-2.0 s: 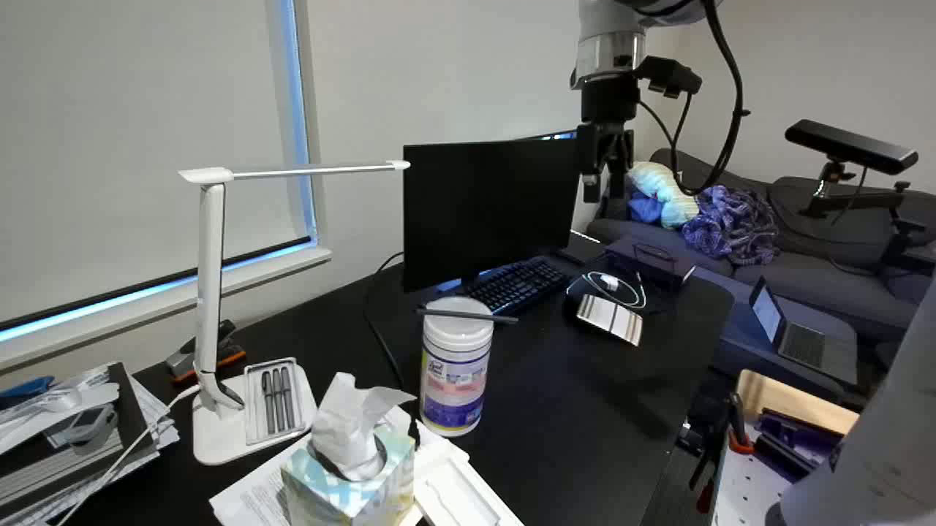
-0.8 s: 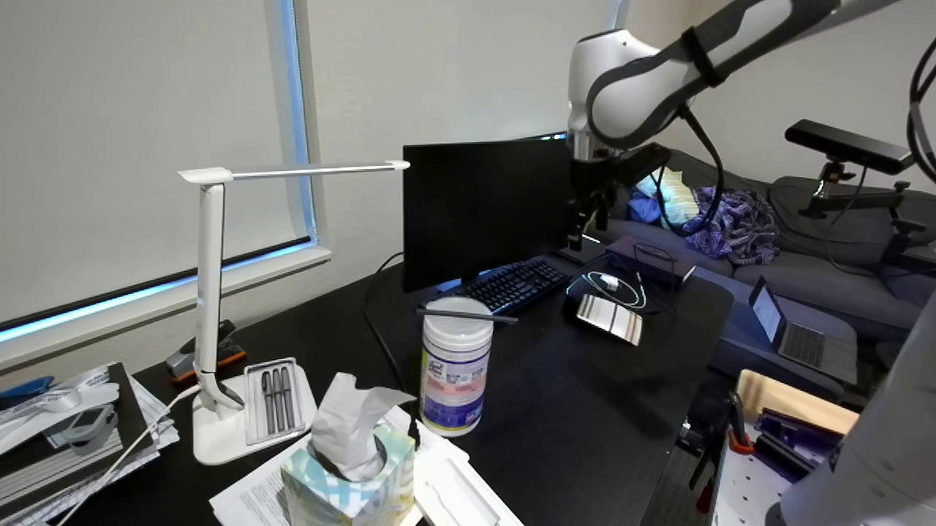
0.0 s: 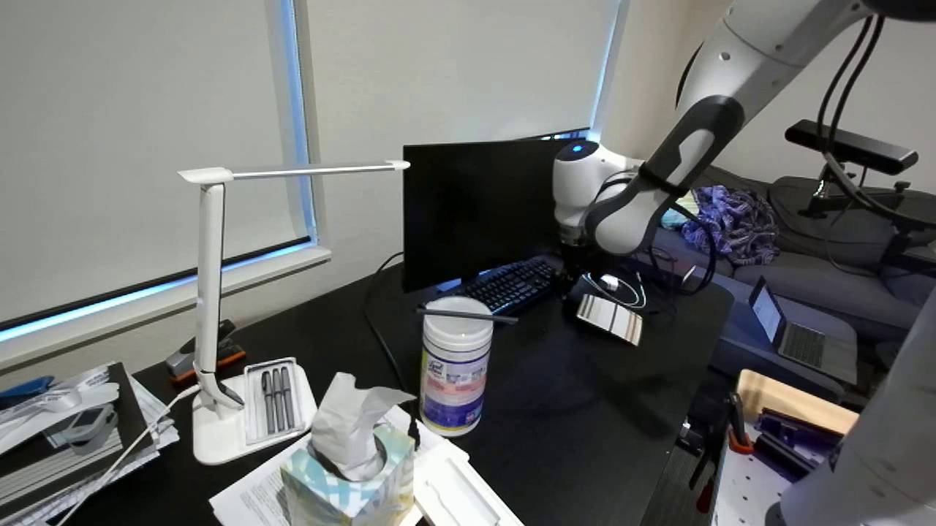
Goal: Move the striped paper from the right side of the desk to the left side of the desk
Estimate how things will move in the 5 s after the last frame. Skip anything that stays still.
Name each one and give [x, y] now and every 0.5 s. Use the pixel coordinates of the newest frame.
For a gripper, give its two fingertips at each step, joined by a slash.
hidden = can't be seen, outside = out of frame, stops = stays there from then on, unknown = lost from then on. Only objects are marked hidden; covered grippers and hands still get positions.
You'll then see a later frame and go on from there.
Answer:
gripper: [594, 281]/[567, 302] [599, 284]/[571, 305] [599, 284]/[566, 301] [588, 298]/[556, 314] [585, 304]/[553, 318] [589, 303]/[556, 317] [598, 309]/[566, 324] [601, 320]/[583, 328] [596, 315]/[576, 326] [599, 306]/[568, 324] [603, 303]/[571, 321]

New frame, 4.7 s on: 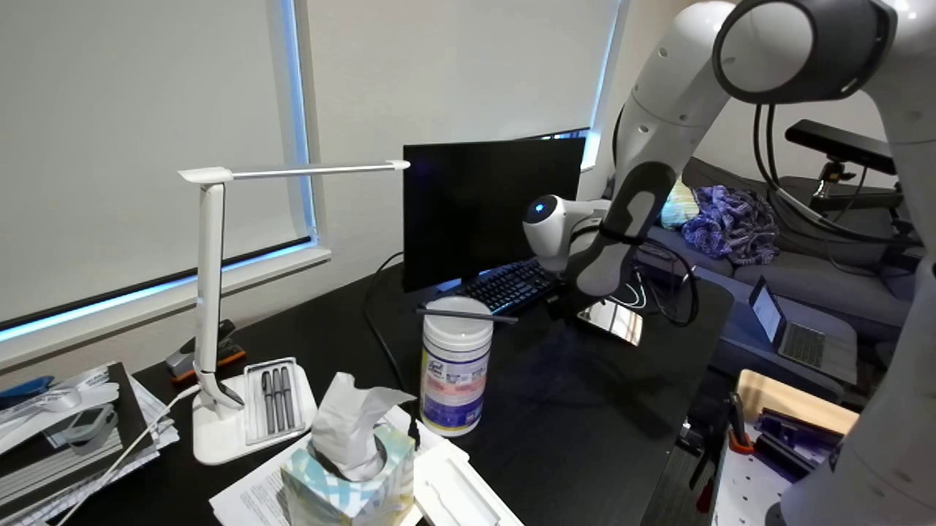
striped paper: [610, 319] [610, 319] [610, 319] [611, 323] [618, 324] [626, 322] [609, 318] [585, 314] [562, 310] [551, 326] [553, 334]
dark pen: [468, 314] [468, 314] [468, 314] [468, 314] [468, 314] [468, 314] [468, 314] [468, 314] [468, 314] [463, 341] [444, 418]
gripper: [601, 303]/[569, 321] [605, 305]/[573, 322] [603, 309]/[577, 323] [597, 316]/[586, 321] [601, 316]/[600, 317] [618, 306]/[618, 307] [628, 295]/[627, 295] [613, 287]/[613, 287] [563, 288]/[564, 288] [553, 308]/[553, 309] [557, 305]/[557, 305]

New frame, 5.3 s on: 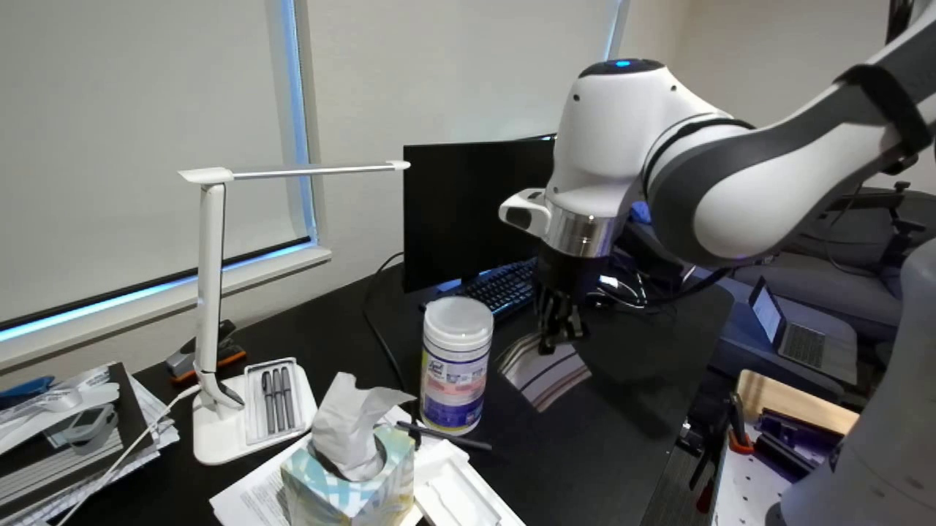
striped paper: [544, 370] [505, 479] [532, 522] [525, 515] [518, 508] [492, 501] [484, 494] [488, 487] [491, 479] [488, 475] [481, 473]
gripper: [544, 351]/[544, 352] [511, 463]/[512, 464] outside [535, 489]/[536, 490] [516, 493]/[517, 494] [497, 491]/[497, 491] [486, 482]/[487, 485] [472, 457]/[478, 480] [474, 406]/[483, 452] [486, 396]/[498, 446] [490, 372]/[506, 422]

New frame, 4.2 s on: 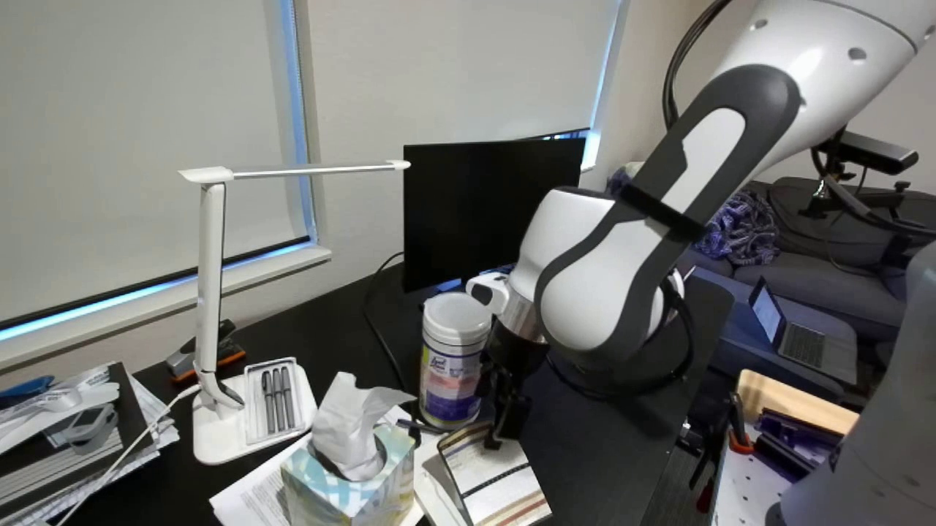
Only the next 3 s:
striped paper: [493, 476] [485, 474] [478, 472] [471, 471] stops
white plastic tray: [459, 497] [469, 499] [479, 501] [488, 503] stops
gripper: [480, 398]/[489, 445] [484, 391]/[499, 443] [487, 369]/[502, 420] [476, 393]/[497, 448] [494, 389]/[520, 442] [496, 364]/[527, 415] [493, 359]/[533, 409]

